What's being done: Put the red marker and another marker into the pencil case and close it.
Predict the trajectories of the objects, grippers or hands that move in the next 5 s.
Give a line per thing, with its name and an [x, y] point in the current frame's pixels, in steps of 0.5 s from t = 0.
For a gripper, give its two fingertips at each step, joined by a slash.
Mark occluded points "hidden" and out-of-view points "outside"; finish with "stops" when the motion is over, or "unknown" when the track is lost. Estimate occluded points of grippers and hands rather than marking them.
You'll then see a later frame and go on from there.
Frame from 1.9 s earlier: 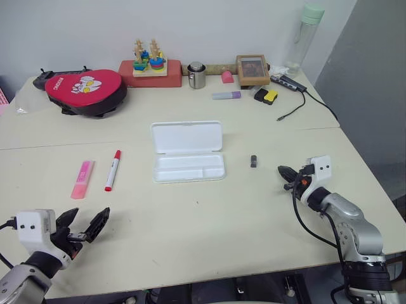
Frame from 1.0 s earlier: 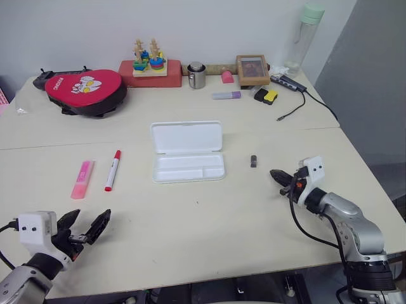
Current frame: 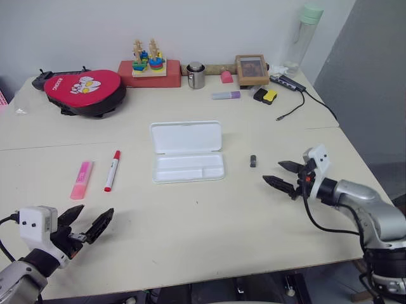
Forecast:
white pencil case: [188, 152] [188, 152] [188, 152] [191, 155] [195, 158] [193, 165] [186, 183] stops
left gripper: [84, 205]/[113, 208] [93, 203]/[121, 216] [98, 202]/[125, 216] [101, 200]/[128, 213] [103, 197]/[130, 210] [108, 195]/[136, 210] [114, 190]/[141, 206] [115, 184]/[142, 200] [116, 178]/[144, 194] [108, 175]/[136, 186] [105, 176]/[131, 183]
right gripper: [278, 163]/[263, 177] [227, 155]/[223, 182] [212, 170]/[212, 196] [214, 176]/[215, 194] [216, 182]/[216, 190] [215, 189]/[215, 195] [214, 203]/[215, 212] [216, 193]/[220, 212] [218, 184]/[225, 213] [220, 168]/[222, 199] [223, 159]/[220, 187]

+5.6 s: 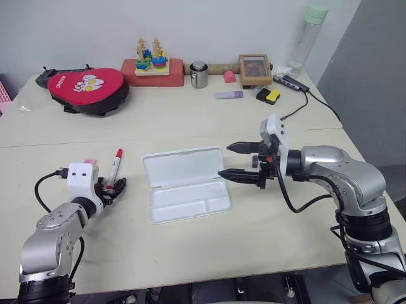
red-capped white marker: [113, 170] [109, 166] [104, 162] [125, 159] [186, 180] [187, 194] [187, 198] stops
left gripper: [101, 179]/[125, 179] [100, 175]/[116, 175] [97, 171]/[107, 171] [116, 165]/[124, 168] [173, 180]/[176, 189] [176, 191]/[178, 199] [164, 172]/[174, 193] [93, 145]/[123, 155] [56, 166]/[91, 165] [70, 177]/[99, 174] [76, 177]/[97, 175]
right gripper: [226, 148]/[218, 172] [227, 146]/[218, 171] [227, 143]/[219, 169] [230, 145]/[223, 170] [237, 149]/[232, 175] [239, 151]/[233, 176] [237, 153]/[232, 179] [234, 156]/[232, 188] [231, 164]/[231, 198] [231, 167]/[232, 200] [229, 163]/[228, 197]

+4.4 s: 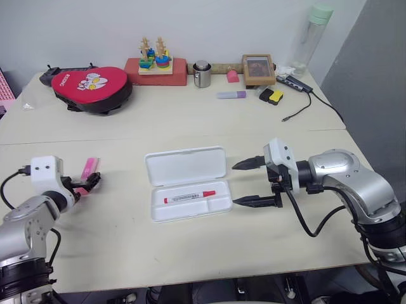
pink highlighter: [86, 177] [86, 177] [86, 177] [89, 169] [93, 159] [103, 135] [147, 169] [174, 200] [175, 209] stops
left gripper: [69, 177]/[100, 174] [75, 177]/[97, 175] [81, 177]/[95, 176] [84, 169]/[99, 168] [88, 159]/[103, 159] [98, 134]/[115, 137] [145, 166]/[153, 176] [172, 194]/[175, 209] [174, 201]/[176, 217] [177, 189]/[181, 221] [163, 168]/[172, 201]
right gripper: [232, 168]/[232, 201] [229, 164]/[229, 197] [227, 160]/[226, 194] [225, 152]/[224, 186] [226, 150]/[224, 182] [228, 148]/[225, 180] [234, 151]/[232, 182] [237, 153]/[236, 183] [238, 152]/[235, 182] [238, 149]/[235, 180] [256, 144]/[244, 165]

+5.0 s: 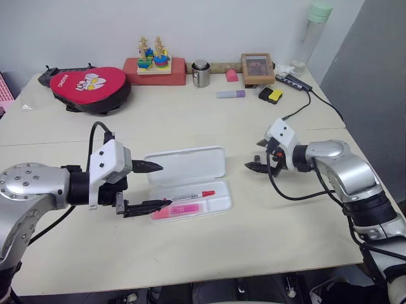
small dark grey eraser: [257, 161] [257, 161] [255, 161] [251, 161] [251, 162] [240, 170] [221, 190] [216, 201] [218, 204] stops
left gripper: [163, 168]/[172, 201] [163, 167]/[174, 200] [163, 162]/[176, 193] [165, 160]/[178, 191] [165, 165]/[178, 196] [161, 169]/[172, 200] [161, 170]/[170, 200] [163, 171]/[170, 202] [158, 166]/[167, 194] [140, 163]/[155, 189] [127, 157]/[148, 181]
right gripper: [256, 144]/[244, 165] [261, 156]/[248, 174] [257, 159]/[245, 177] [253, 159]/[244, 170] [254, 160]/[248, 167] [244, 168]/[241, 175] [224, 186]/[224, 194] [215, 194]/[217, 204] [216, 175]/[217, 192] [236, 162]/[236, 168] [230, 148]/[230, 151]

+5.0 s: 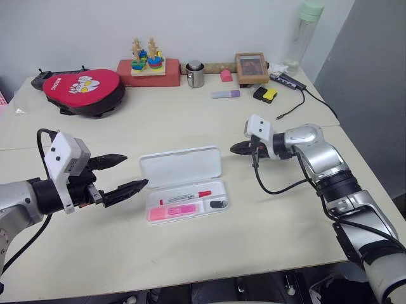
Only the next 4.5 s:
white pencil case: [186, 185] [186, 185] [186, 192] [186, 198] [186, 202] [187, 203] [185, 203] [182, 205] stops
left gripper: [127, 157]/[148, 181] [119, 165]/[141, 187] [116, 169]/[138, 192] [113, 174]/[134, 197] [113, 171]/[135, 194] [114, 168]/[136, 191] [117, 169]/[138, 193] [117, 170]/[138, 193] [117, 169]/[138, 193] [110, 167]/[136, 186]
right gripper: [230, 148]/[230, 151] [221, 151]/[221, 153] [215, 160]/[216, 162] [210, 168]/[211, 171] [206, 187]/[206, 190] [206, 194]/[207, 196] [205, 194]/[206, 197] [193, 199]/[193, 202] [192, 199]/[193, 202] [199, 175]/[199, 177]

